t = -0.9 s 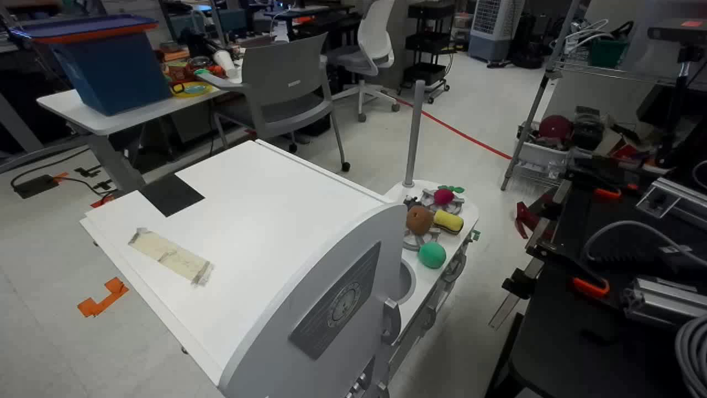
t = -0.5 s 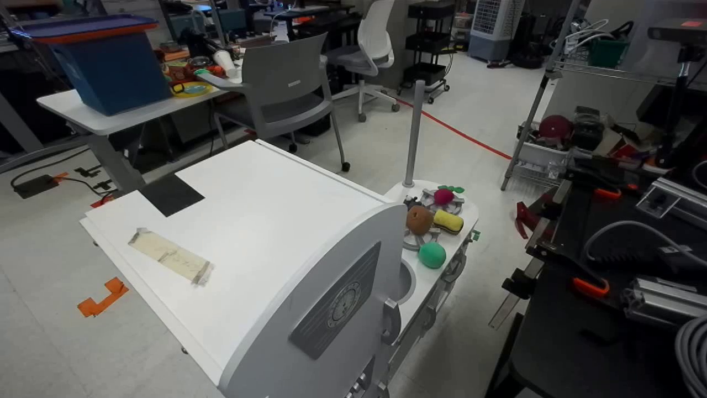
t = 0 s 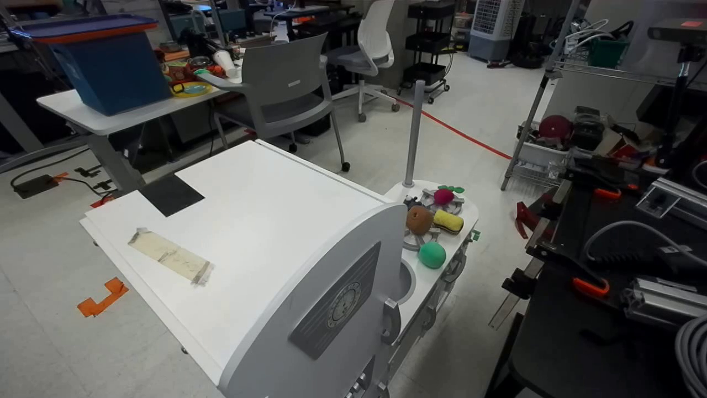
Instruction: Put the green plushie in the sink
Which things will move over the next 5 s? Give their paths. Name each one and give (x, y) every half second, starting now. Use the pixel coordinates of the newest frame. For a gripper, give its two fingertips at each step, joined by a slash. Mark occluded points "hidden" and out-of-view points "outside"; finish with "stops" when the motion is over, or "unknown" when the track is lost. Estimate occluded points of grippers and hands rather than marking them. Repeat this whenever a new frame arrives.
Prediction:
gripper: outside (562, 30)/(550, 27) (493, 100)/(476, 112) (467, 162)/(452, 181) (449, 202)/(434, 223) (437, 228)/(422, 250) (431, 248)/(421, 264) (430, 251)/(425, 259) (386, 271)/(383, 276) (363, 276)/(360, 282) (365, 276)/(362, 282)

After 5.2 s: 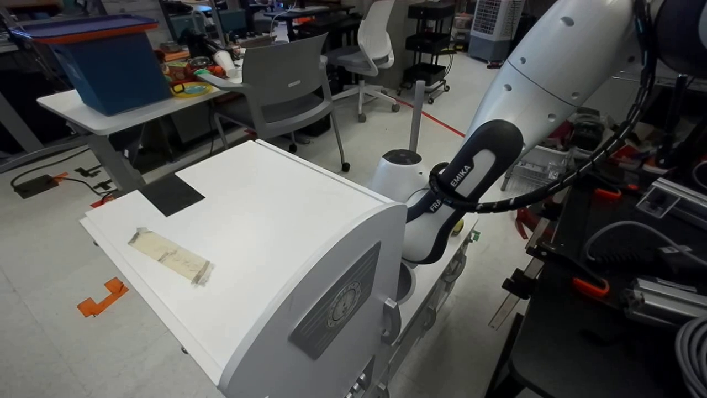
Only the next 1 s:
gripper: (368, 271)/(363, 284) (375, 260)/(364, 284) (410, 242)/(397, 264)

